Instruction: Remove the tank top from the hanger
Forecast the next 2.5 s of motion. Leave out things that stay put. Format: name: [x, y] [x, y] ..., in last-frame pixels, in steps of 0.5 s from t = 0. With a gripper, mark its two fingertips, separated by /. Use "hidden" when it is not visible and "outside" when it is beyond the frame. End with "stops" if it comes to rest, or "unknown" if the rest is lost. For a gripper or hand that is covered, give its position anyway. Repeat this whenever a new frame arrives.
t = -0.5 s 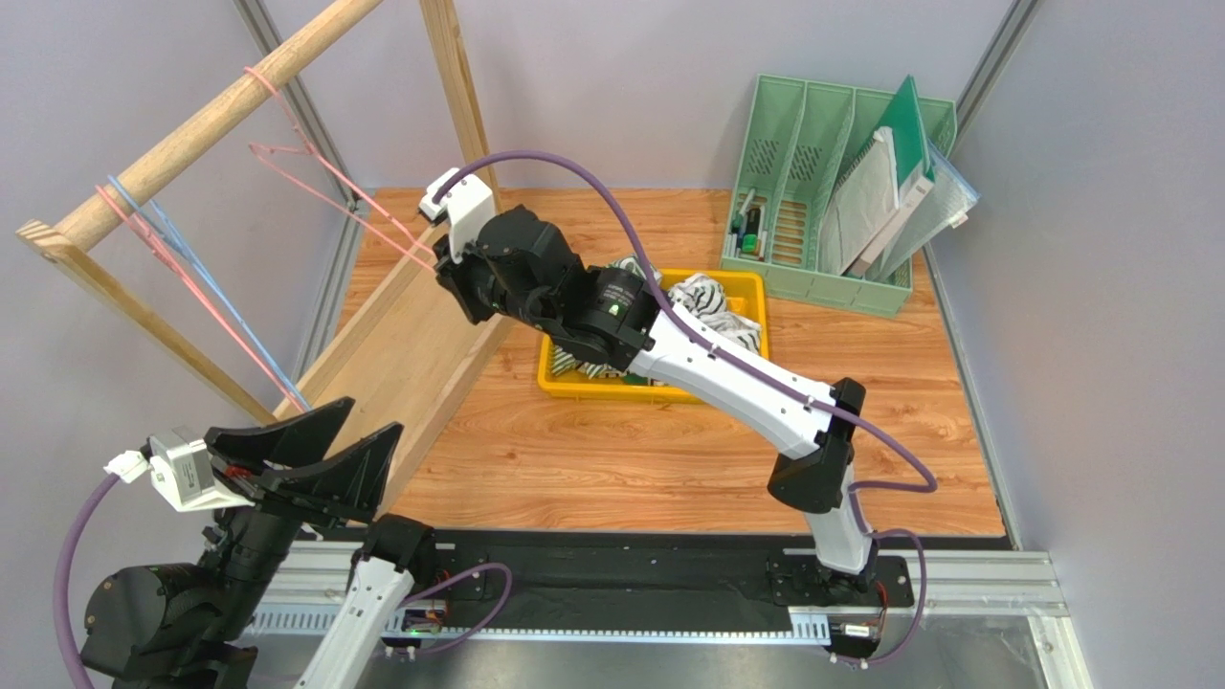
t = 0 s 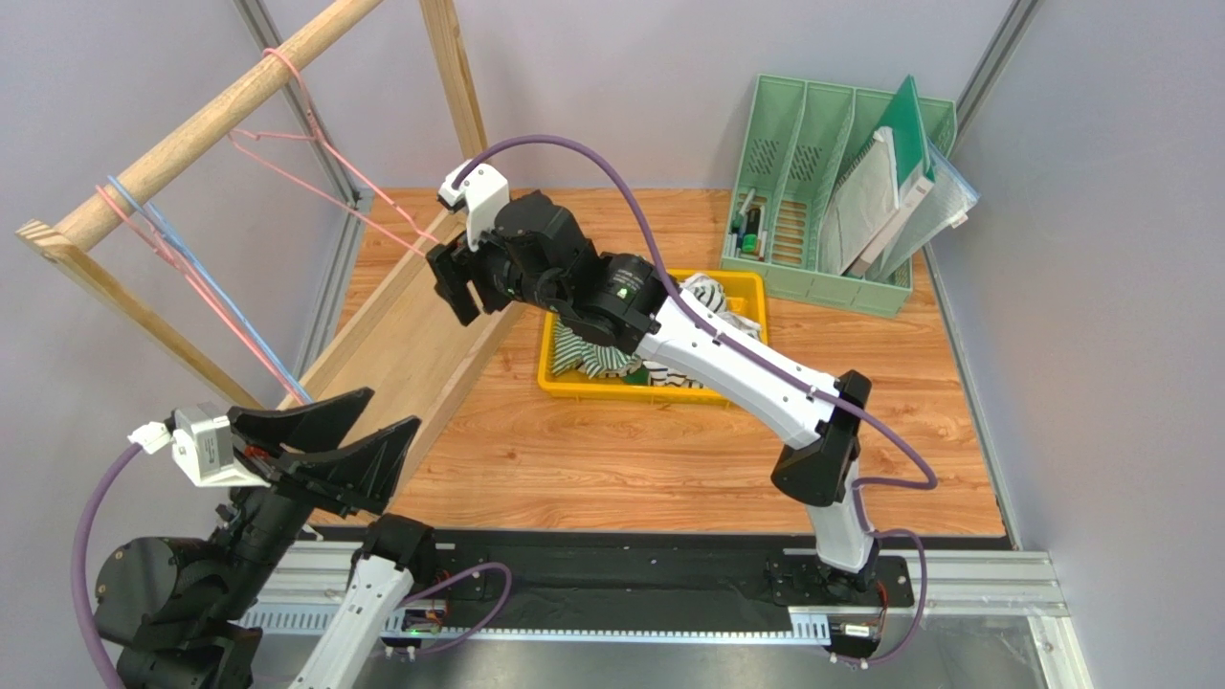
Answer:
robot's left gripper: [369, 390]/[414, 415] [406, 344]/[446, 368] [581, 219]/[612, 236] [649, 325]/[683, 343] [570, 447]/[593, 458] [561, 465]/[580, 475]
robot's right gripper: [440, 288]/[479, 256] [509, 323]/[559, 279] [627, 379]/[678, 341] [705, 438]/[752, 429] [707, 450]/[740, 459] [690, 458]/[715, 462]

